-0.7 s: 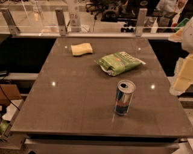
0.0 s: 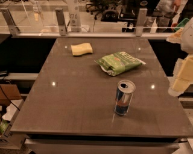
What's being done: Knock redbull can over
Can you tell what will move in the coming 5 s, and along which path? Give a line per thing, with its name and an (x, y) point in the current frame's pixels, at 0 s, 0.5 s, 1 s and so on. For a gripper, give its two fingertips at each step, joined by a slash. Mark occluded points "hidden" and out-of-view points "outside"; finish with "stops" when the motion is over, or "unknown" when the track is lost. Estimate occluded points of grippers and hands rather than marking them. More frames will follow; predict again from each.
blue and silver Red Bull can: (124, 98) (124, 98) (124, 98) (124, 98) (124, 98) (123, 98) (122, 98) (122, 95) (123, 90) (128, 88) (133, 88)
robot gripper: (172, 94)/(167, 40) (163, 102)/(158, 46) (151, 109)/(147, 53) (140, 114)/(136, 60) (134, 118)/(129, 66) (128, 112)/(126, 72) (122, 106)/(122, 78) (117, 99)/(119, 78) (117, 94)/(120, 75) (122, 92)/(124, 76) (127, 94)/(128, 77)

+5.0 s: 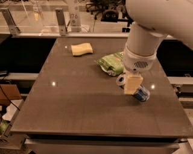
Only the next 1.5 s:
robot gripper: (127, 94)/(128, 77) (128, 95)/(128, 79) (128, 97)/(127, 81) (127, 99)/(126, 82)

